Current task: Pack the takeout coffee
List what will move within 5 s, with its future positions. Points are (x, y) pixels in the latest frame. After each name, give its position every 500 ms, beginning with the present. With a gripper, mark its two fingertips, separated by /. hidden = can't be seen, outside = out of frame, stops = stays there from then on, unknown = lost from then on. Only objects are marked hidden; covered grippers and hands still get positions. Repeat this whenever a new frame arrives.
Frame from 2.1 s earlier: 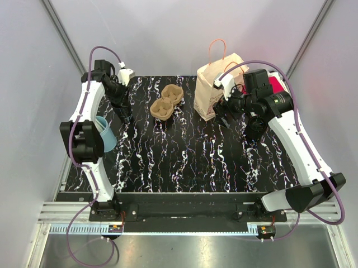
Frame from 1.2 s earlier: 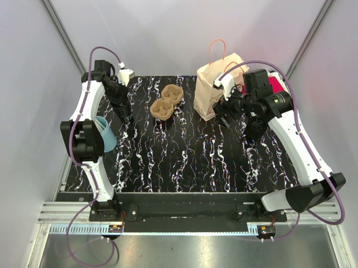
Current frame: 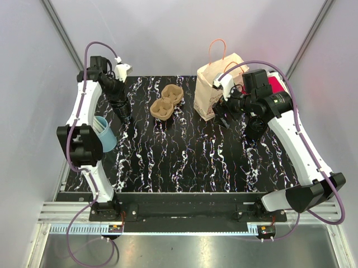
black coffee cup: (119, 102) (115, 90) (131, 88) (161, 108) (190, 135) (193, 140) stops
robot's left gripper: (124, 100)/(124, 100) (120, 89)/(120, 89) (126, 80)/(126, 80) (169, 110)/(169, 110) (193, 141)/(193, 141) (195, 145)/(195, 145) (196, 145)/(196, 145) (196, 143)/(196, 146) (193, 131)/(197, 146) (182, 115)/(190, 134) (165, 104)/(176, 122)
robot's right gripper: (214, 121)/(224, 107) (215, 121)/(226, 106) (218, 115)/(231, 99) (244, 104)/(264, 90) (260, 115)/(281, 104) (261, 115)/(283, 104) (260, 115)/(282, 104) (260, 115)/(282, 104) (261, 114)/(283, 104) (273, 118)/(292, 112) (267, 119)/(282, 117)

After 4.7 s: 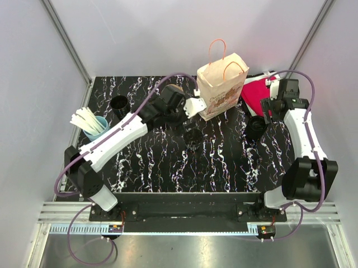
black cup lid: (257, 124) (257, 124) (257, 124) (257, 124) (256, 123) (258, 120) (255, 107) (240, 113) (235, 118) (232, 122) (230, 125)
robot's left gripper: (176, 110)/(185, 129) (165, 104)/(176, 122) (165, 105)/(176, 123) (165, 105)/(176, 123) (166, 106)/(176, 124) (166, 106)/(176, 124) (172, 104)/(179, 124) (189, 97)/(186, 119) (219, 109)/(207, 128) (230, 116)/(216, 134) (232, 113)/(223, 126)
robot's right gripper: (270, 120)/(288, 115) (265, 120)/(278, 118) (264, 121)/(272, 120) (264, 121)/(268, 121) (265, 121)/(266, 121) (266, 120)/(267, 120) (265, 103)/(265, 103) (246, 108)/(246, 108) (239, 112)/(239, 112) (233, 113)/(233, 113) (229, 116)/(229, 116)

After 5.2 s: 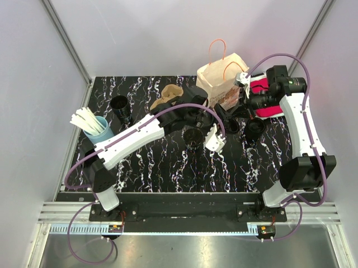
black cup lid: (230, 125) (231, 124) (200, 127) (180, 129) (177, 132) (176, 133) stops
robot's left gripper: (231, 116)/(223, 127) (229, 122)/(226, 126) (209, 121)/(208, 126) (185, 112)/(187, 117) (182, 113)/(186, 117) (163, 124)/(169, 137) (165, 125)/(173, 138) (170, 121)/(179, 133) (173, 128)/(179, 137) (174, 131)/(177, 141) (173, 133)/(174, 143)
robot's right gripper: (229, 116)/(229, 116) (229, 119)/(230, 112) (242, 111)/(254, 97) (228, 125)/(237, 106) (216, 125)/(221, 106) (222, 120)/(231, 102) (223, 117)/(233, 99) (224, 117)/(234, 100) (227, 116)/(238, 99) stops

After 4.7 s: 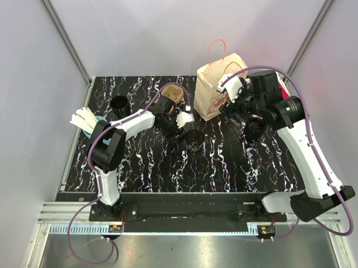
black cup lid: (177, 135) (177, 135) (177, 135) (177, 135) (177, 135) (177, 135) (177, 135) (177, 136) (176, 136) (170, 121) (184, 122)
robot's left gripper: (174, 131)/(176, 142) (173, 134)/(173, 143) (174, 133)/(174, 141) (175, 137)/(175, 139) (175, 132)/(174, 141) (176, 133)/(173, 142) (177, 138)/(174, 146) (176, 140)/(174, 144) (175, 142)/(175, 142) (169, 125)/(169, 125) (190, 128)/(190, 128)
robot's right gripper: (227, 116)/(238, 99) (227, 116)/(238, 99) (227, 116)/(238, 99) (227, 116)/(238, 99) (227, 116)/(238, 100) (227, 116)/(238, 100) (227, 116)/(238, 100) (227, 116)/(238, 100) (227, 116)/(238, 100) (232, 110)/(246, 93) (240, 109)/(257, 93)

